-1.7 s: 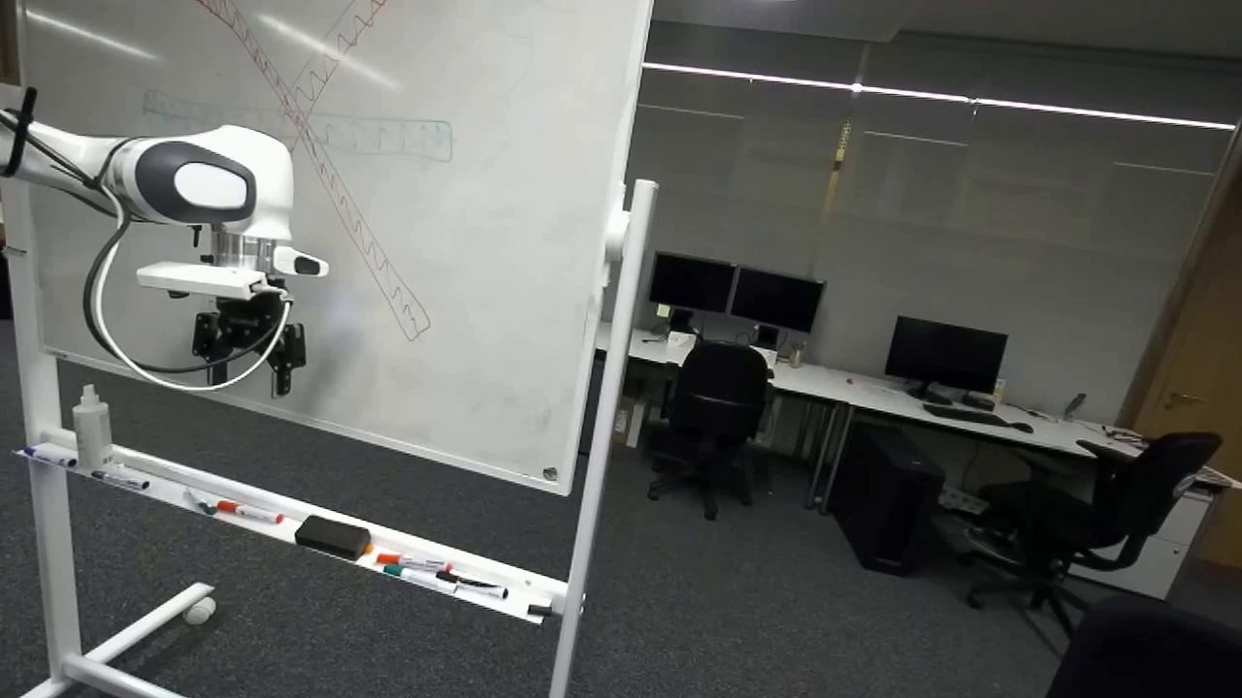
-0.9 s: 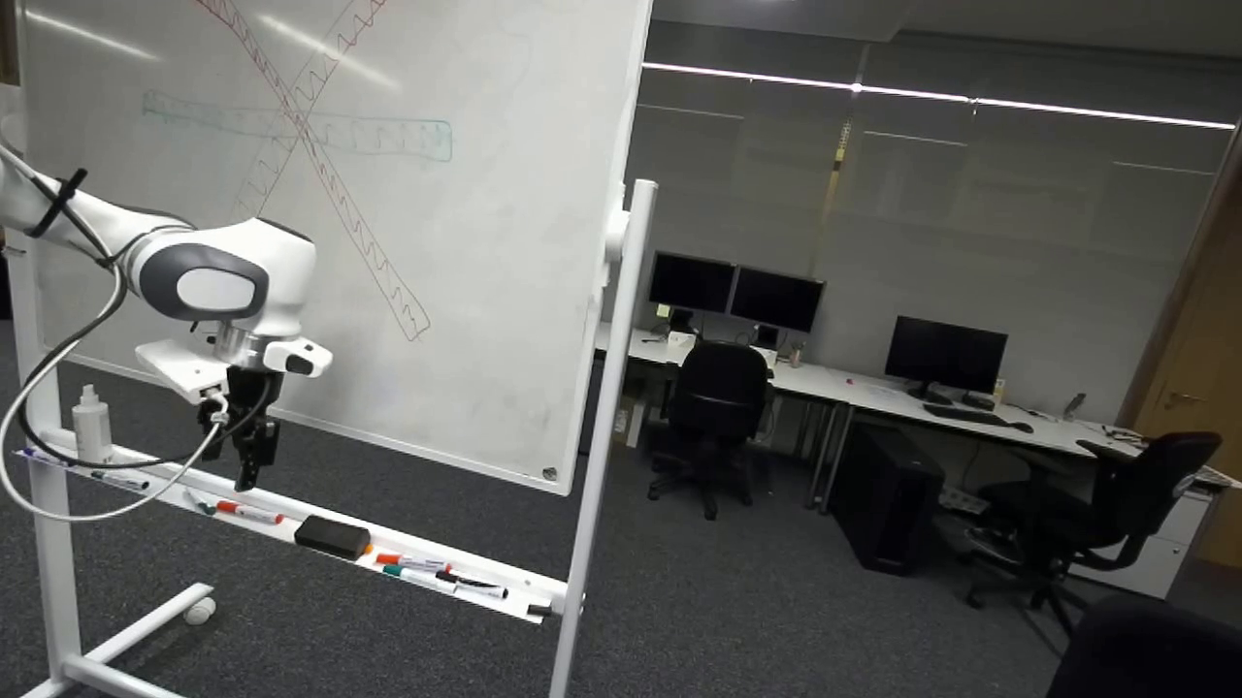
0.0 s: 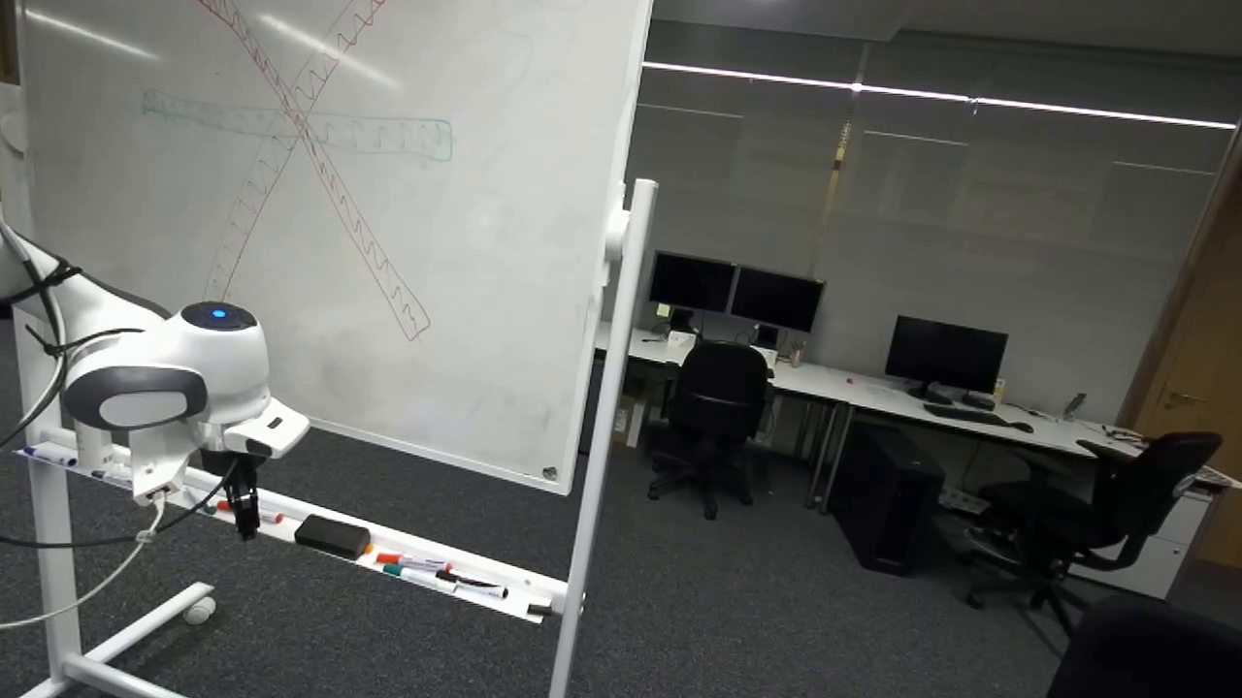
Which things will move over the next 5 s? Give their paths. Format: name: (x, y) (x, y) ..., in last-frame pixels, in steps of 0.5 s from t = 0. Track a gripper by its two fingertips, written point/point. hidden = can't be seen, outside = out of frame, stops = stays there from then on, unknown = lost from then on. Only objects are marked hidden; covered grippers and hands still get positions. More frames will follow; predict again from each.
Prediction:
black two-finger gripper: (237, 502)/(248, 537) (251, 504)/(250, 541) (268, 505)/(254, 544) (299, 498)/(270, 542) (314, 503)/(281, 548) (325, 511)/(291, 557) (332, 515)/(298, 561) (334, 514)/(303, 556) stops

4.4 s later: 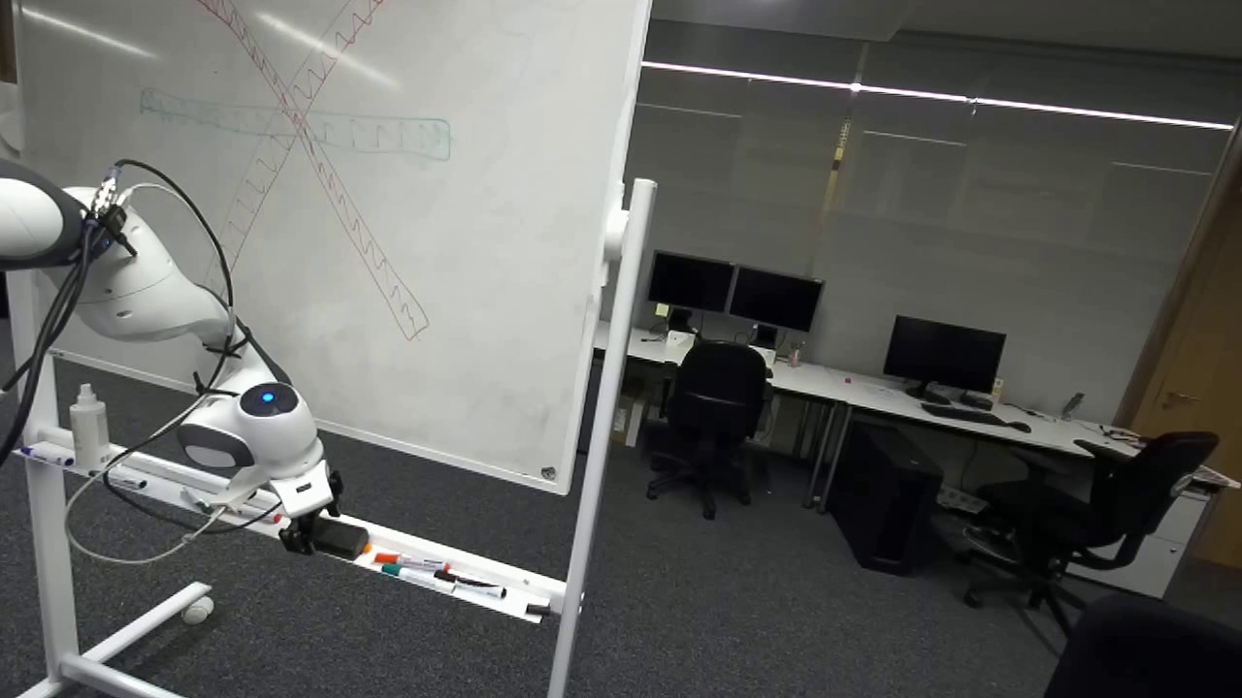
black whiteboard eraser: (332, 537) (335, 535) (338, 533) (338, 533) (334, 537) (334, 537) (335, 537) (337, 537) (325, 535) (296, 557) (287, 557)
black two-finger gripper: (334, 514)/(307, 554) (336, 515)/(310, 554) (338, 517)/(314, 554) (341, 518)/(315, 556) (344, 518)/(310, 560) (341, 521)/(313, 557) (339, 525)/(320, 552) (339, 527)/(325, 548) (328, 526)/(316, 546) (300, 548)/(292, 568) (289, 547)/(288, 567)

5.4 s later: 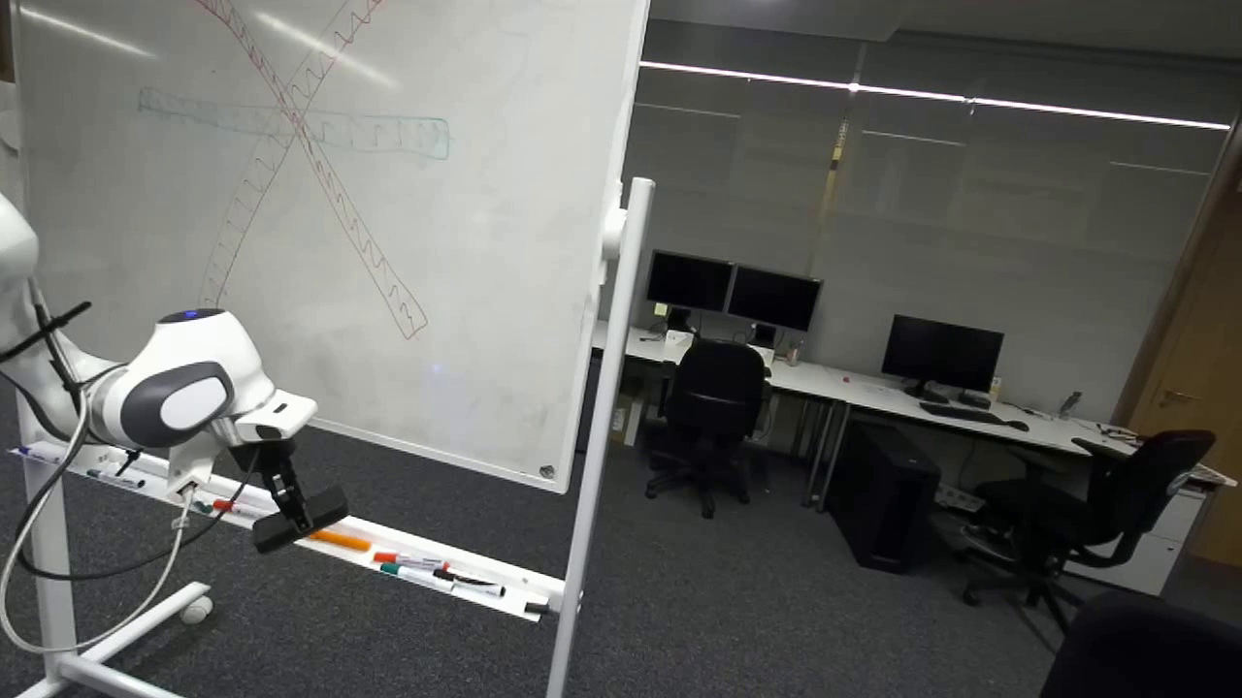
black whiteboard eraser: (299, 520) (275, 426) (268, 417) (268, 417) (268, 417) (308, 389) (360, 354) (372, 337) (369, 334) (370, 326) (383, 324)
black two-finger gripper: (297, 512)/(305, 529) (273, 420)/(281, 432) (266, 411)/(274, 425) (266, 411)/(274, 425) (266, 411)/(274, 425) (306, 383)/(316, 393) (356, 348)/(368, 359) (368, 333)/(380, 343) (365, 331)/(376, 340) (366, 324)/(377, 333) (377, 321)/(389, 330)

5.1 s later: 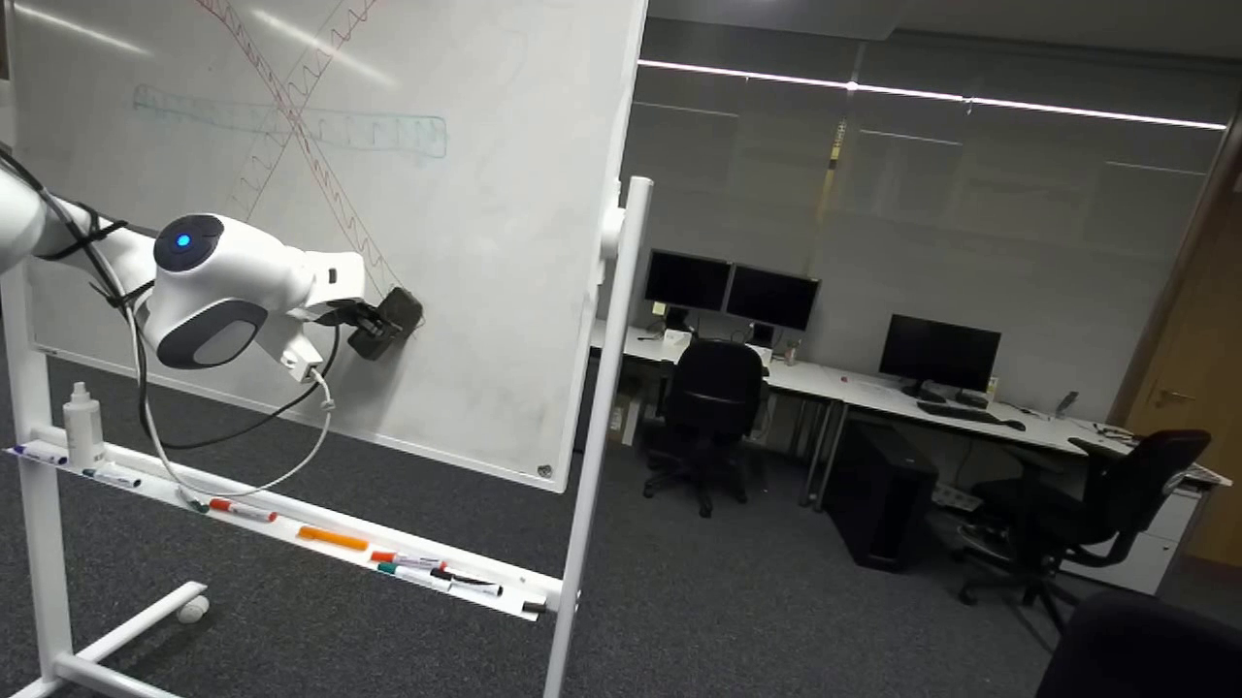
black whiteboard eraser: (386, 324) (397, 326) (399, 326) (400, 326) (401, 324) (393, 309) (385, 289) (382, 283) (390, 288) (402, 295) (410, 304)
black two-finger gripper: (380, 320)/(392, 330) (391, 322)/(403, 331) (393, 322)/(405, 332) (395, 322)/(406, 332) (395, 321)/(407, 330) (386, 307)/(399, 315) (378, 287)/(392, 294) (376, 281)/(390, 289) (384, 286)/(398, 294) (395, 293)/(409, 301) (403, 302)/(416, 310)

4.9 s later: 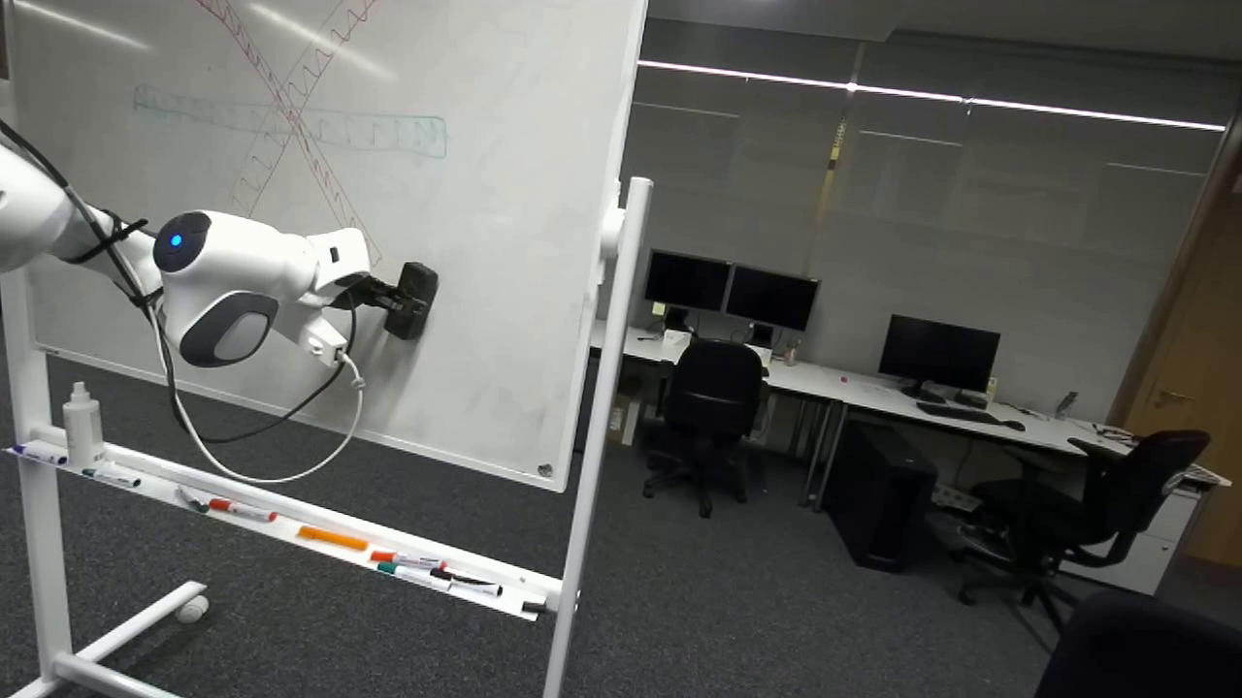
black whiteboard eraser: (411, 301) (407, 313) (403, 326) (399, 337) (382, 328) (381, 328) (404, 338) (433, 347) (423, 332) (378, 290) (334, 239)
black two-finger gripper: (404, 299)/(417, 306) (400, 311)/(414, 319) (397, 324)/(411, 331) (393, 335)/(406, 343) (376, 326)/(390, 334) (375, 326)/(388, 334) (398, 336)/(412, 345) (427, 345)/(441, 352) (415, 330)/(429, 339) (372, 288)/(386, 296) (328, 235)/(344, 242)

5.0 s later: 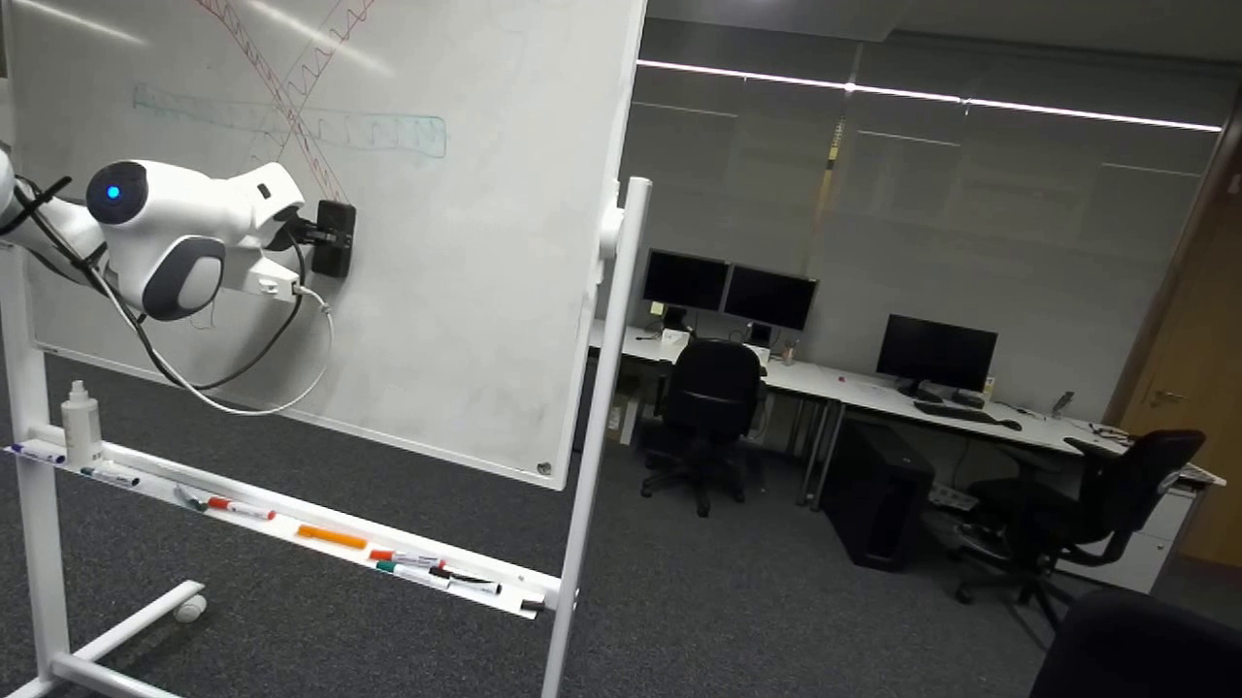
black whiteboard eraser: (334, 239) (343, 229) (364, 242) (359, 235) (347, 220) (340, 208) (333, 195) (354, 215) (368, 231) (343, 217) (299, 192)
black two-finger gripper: (328, 235)/(344, 242) (337, 227)/(353, 233) (358, 240)/(372, 248) (353, 233)/(367, 241) (342, 218)/(355, 226) (334, 206)/(348, 213) (327, 193)/(341, 201) (348, 213)/(361, 221) (362, 229)/(376, 237) (337, 215)/(351, 223) (293, 189)/(308, 196)

